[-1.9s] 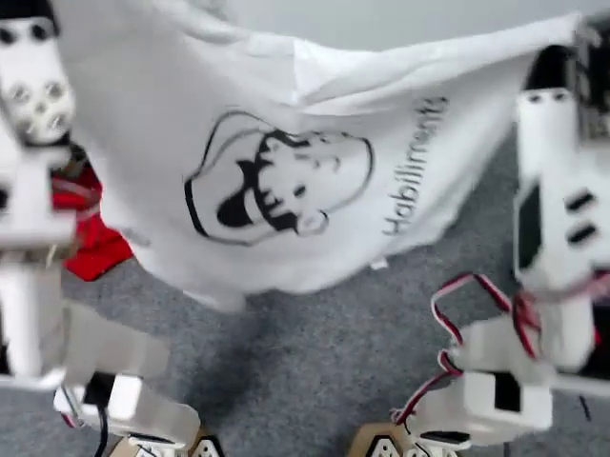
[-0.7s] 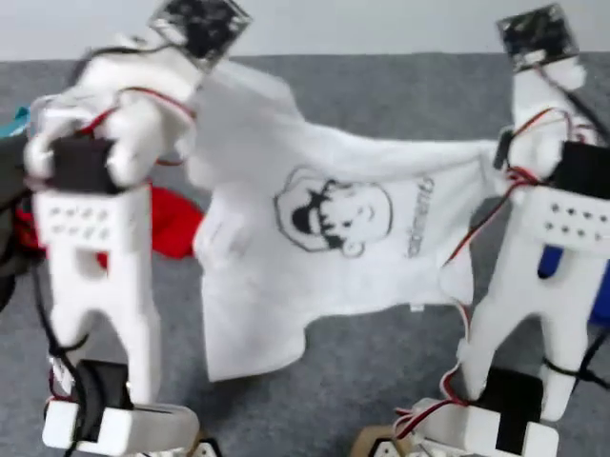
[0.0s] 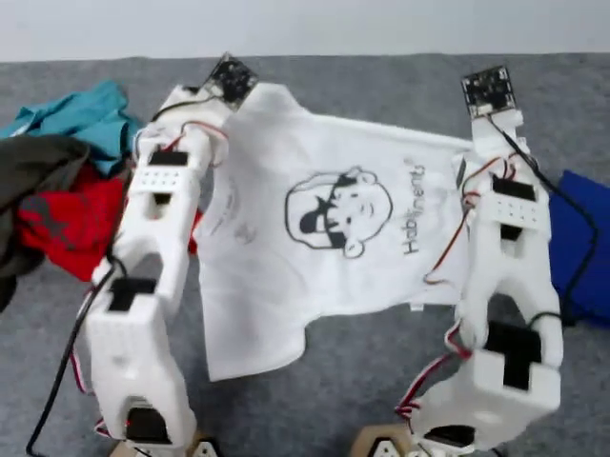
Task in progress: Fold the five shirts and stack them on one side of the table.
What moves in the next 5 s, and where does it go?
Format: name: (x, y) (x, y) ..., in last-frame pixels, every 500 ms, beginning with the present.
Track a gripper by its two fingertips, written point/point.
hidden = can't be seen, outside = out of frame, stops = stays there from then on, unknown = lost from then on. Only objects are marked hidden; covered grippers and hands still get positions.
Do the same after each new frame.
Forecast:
white printed t-shirt: (313, 226) (307, 215) (307, 217) (307, 219) (307, 222) (306, 224) (304, 227) (304, 233) (307, 244) (310, 254) (310, 254)
left gripper: (213, 124)/(218, 129) (213, 84)/(219, 89) (217, 91)/(223, 97) (227, 107)/(233, 113) (234, 120)/(239, 125) (234, 123)/(240, 129) (236, 117)/(241, 124) (237, 125)/(242, 132) (240, 152)/(243, 159) (242, 179)/(244, 187) (242, 182)/(244, 190)
right gripper: (471, 160)/(485, 157) (457, 132)/(484, 127) (432, 133)/(459, 126) (414, 143)/(439, 136) (404, 148)/(425, 141) (405, 147)/(421, 141) (409, 150)/(419, 145) (414, 156)/(420, 152) (421, 169)/(427, 165) (428, 181)/(435, 177) (419, 169)/(434, 163)

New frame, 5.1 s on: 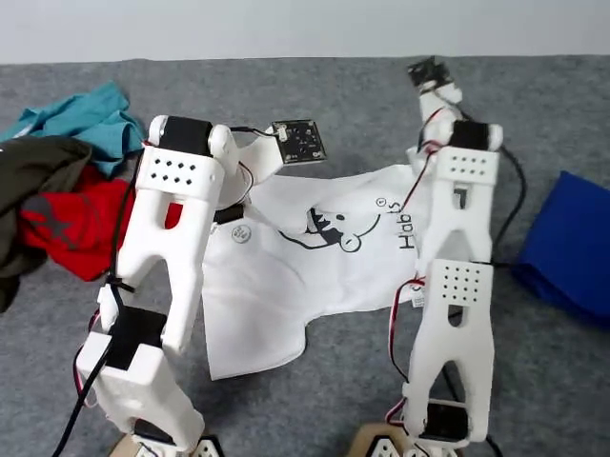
white printed t-shirt: (310, 254) (310, 254) (310, 254) (310, 251) (311, 246) (312, 241) (315, 255) (315, 265) (316, 270) stops
left gripper: (242, 183)/(244, 190) (242, 183)/(244, 190) (242, 183)/(244, 190) (236, 175)/(239, 183) (226, 163)/(230, 170) (216, 151)/(221, 158) (216, 190)/(220, 197) (215, 197)/(219, 204) (224, 265)/(226, 271) (234, 299)/(235, 306) (235, 307)/(236, 314)
right gripper: (417, 167)/(434, 160) (407, 172)/(420, 168) (412, 172)/(421, 169) (422, 169)/(429, 166) (435, 163)/(442, 160) (448, 157)/(455, 154) (451, 169)/(457, 166) (445, 208)/(452, 204) (457, 240)/(463, 236) stops

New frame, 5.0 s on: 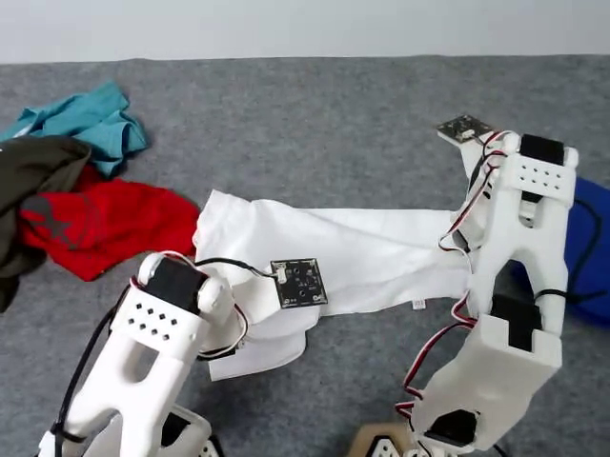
left gripper: (235, 307)/(236, 314) (236, 308)/(238, 319) (234, 308)/(238, 341) (195, 288)/(207, 316) (172, 264)/(193, 284) (166, 250)/(192, 264) (167, 250)/(193, 263) (170, 253)/(196, 266) stops
right gripper: (459, 240)/(466, 236) (459, 240)/(466, 236) (457, 241)/(467, 236) (444, 223)/(461, 214) (430, 215)/(452, 210) (425, 216)/(448, 216) (428, 218)/(447, 219) (433, 221)/(446, 221) (441, 210)/(449, 211) (443, 196)/(451, 197) (444, 200)/(451, 201)

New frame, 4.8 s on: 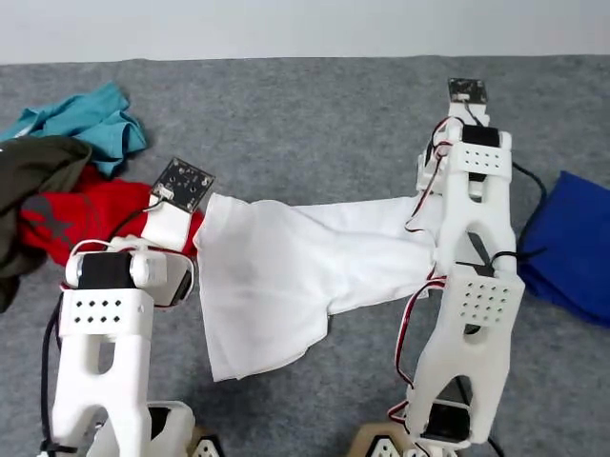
white printed t-shirt: (318, 267) (335, 262) (352, 258) stops
left gripper: (173, 257)/(198, 270) (168, 254)/(193, 267) (164, 251)/(190, 265) (182, 249)/(207, 263) (199, 247)/(223, 263) (212, 251)/(235, 270) (226, 256)/(247, 276) (240, 261)/(259, 283) (257, 268)/(274, 292) (266, 277)/(281, 302) (268, 286)/(276, 299)
right gripper: (436, 204)/(443, 205) (456, 194)/(463, 195) (474, 189)/(481, 189) (459, 204)/(473, 206) (449, 217)/(468, 219) (453, 216)/(472, 218) (458, 216)/(477, 217) (472, 225)/(491, 227) (501, 249)/(519, 253) (510, 266)/(528, 270) (507, 273)/(525, 277)

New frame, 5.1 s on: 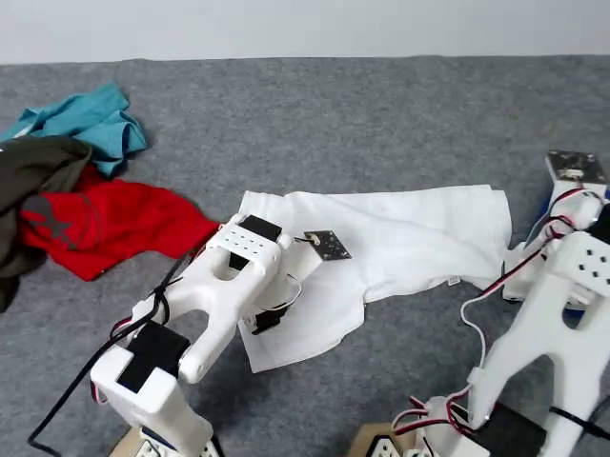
left gripper: (269, 288)/(274, 298) (273, 289)/(278, 299) (296, 312)/(299, 322) (298, 315)/(301, 324) (301, 314)/(304, 324) (304, 313)/(307, 323) (305, 313)/(307, 323) (295, 316)/(296, 328) (284, 319)/(285, 332) (281, 318)/(280, 334) (287, 310)/(286, 332)

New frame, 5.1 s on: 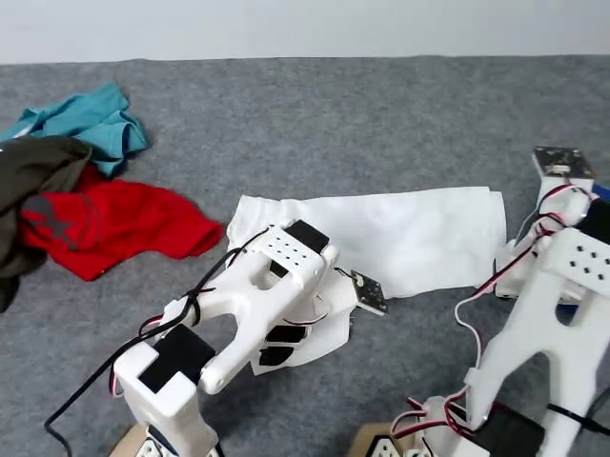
left gripper: (288, 308)/(287, 331) (304, 277)/(304, 300) (260, 206)/(275, 221) (238, 212)/(253, 220) (226, 181)/(241, 188) (259, 203)/(271, 211) (243, 207)/(254, 214) (245, 175)/(256, 182) (200, 157)/(212, 162) (181, 166)/(193, 170) (169, 175)/(181, 179)
right gripper: (498, 272)/(516, 275) (498, 272)/(516, 275) (498, 272)/(516, 275) (495, 275)/(513, 277) (495, 276)/(513, 278) (495, 276)/(513, 278) (492, 275)/(510, 277) (469, 271)/(487, 271) (442, 267)/(457, 266) (447, 255)/(461, 254) (433, 238)/(446, 235)

